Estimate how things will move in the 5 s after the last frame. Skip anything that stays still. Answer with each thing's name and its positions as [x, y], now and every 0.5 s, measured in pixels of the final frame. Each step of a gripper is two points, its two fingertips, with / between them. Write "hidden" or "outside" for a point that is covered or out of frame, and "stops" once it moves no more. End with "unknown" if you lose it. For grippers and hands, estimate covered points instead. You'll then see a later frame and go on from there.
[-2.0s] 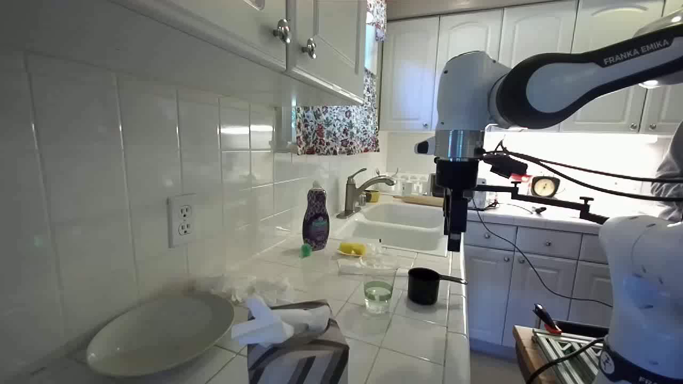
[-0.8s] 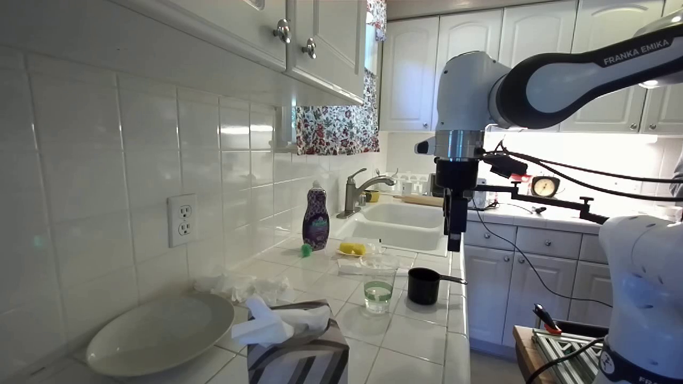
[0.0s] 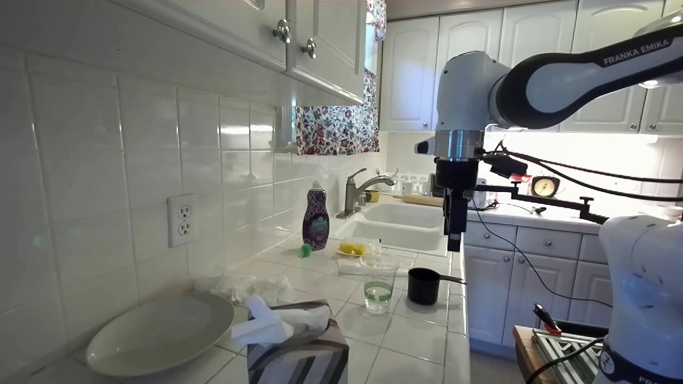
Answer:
gripper: [447, 234]/[452, 250] [437, 230]/[439, 244] [423, 229]/[424, 242] [416, 221]/[417, 234] [404, 225]/[404, 237] [404, 224]/[404, 236] [396, 225]/[396, 239] [383, 227]/[386, 239] [376, 236]/[381, 245] [373, 246]/[378, 255] [371, 254]/[373, 258]

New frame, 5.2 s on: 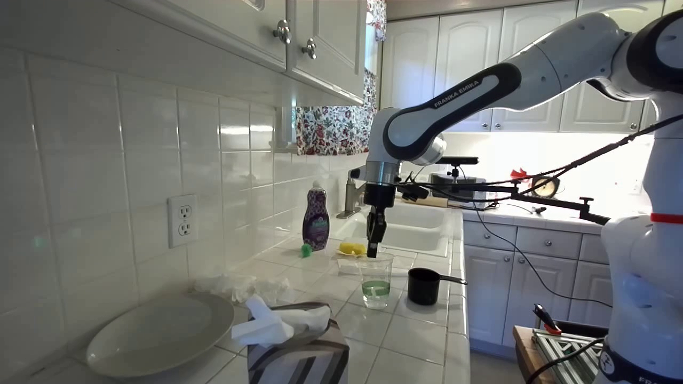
clear plastic cup: [376, 282] [377, 275] [379, 269] [382, 264] [389, 261] [394, 261] [392, 262] [391, 263] [391, 265] [396, 268] [396, 268]
gripper: [371, 256]/[371, 257] [371, 253]/[371, 254] [374, 248]/[374, 249] [378, 240]/[379, 240] [387, 237]/[387, 238] [390, 234]/[390, 235] [386, 235]/[386, 235] [387, 237]/[387, 238] [394, 242]/[394, 242] [400, 241]/[399, 244] [403, 235]/[402, 241]

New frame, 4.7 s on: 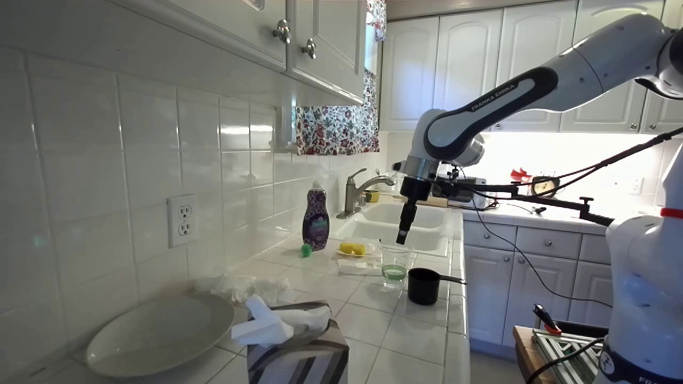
clear plastic cup: [396, 268] [396, 268] [396, 268] [399, 268] [398, 265] [409, 262] [422, 256] [430, 250] [434, 245] [431, 244] [428, 243]
gripper: [401, 239]/[400, 244] [404, 234]/[403, 240] [405, 241]/[403, 246] [403, 247]/[402, 248] [400, 243]/[400, 243] [408, 241]/[408, 241] [419, 236]/[419, 237] [427, 233]/[427, 234] [429, 226]/[430, 228] [425, 224]/[425, 225] [421, 225]/[422, 227]

